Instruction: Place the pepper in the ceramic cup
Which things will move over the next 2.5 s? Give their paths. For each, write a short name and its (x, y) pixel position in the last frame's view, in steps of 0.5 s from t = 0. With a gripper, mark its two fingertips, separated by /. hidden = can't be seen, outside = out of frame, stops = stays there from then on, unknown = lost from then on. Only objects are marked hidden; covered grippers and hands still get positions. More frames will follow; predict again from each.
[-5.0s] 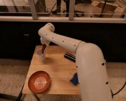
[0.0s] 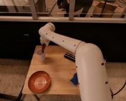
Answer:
red pepper: (44, 48) (43, 48) (43, 48) (42, 48) (40, 48) (40, 49)
robot's right gripper: (45, 47)/(41, 45) (44, 46)/(42, 46) (45, 46)/(41, 45) (42, 45)/(41, 45) (41, 46)/(39, 45) (44, 48)/(34, 45)

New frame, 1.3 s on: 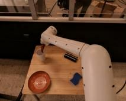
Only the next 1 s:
red pepper: (43, 48) (41, 48) (40, 49)
robot's right gripper: (43, 46)/(42, 45) (41, 46)/(40, 45) (43, 47)/(36, 45)

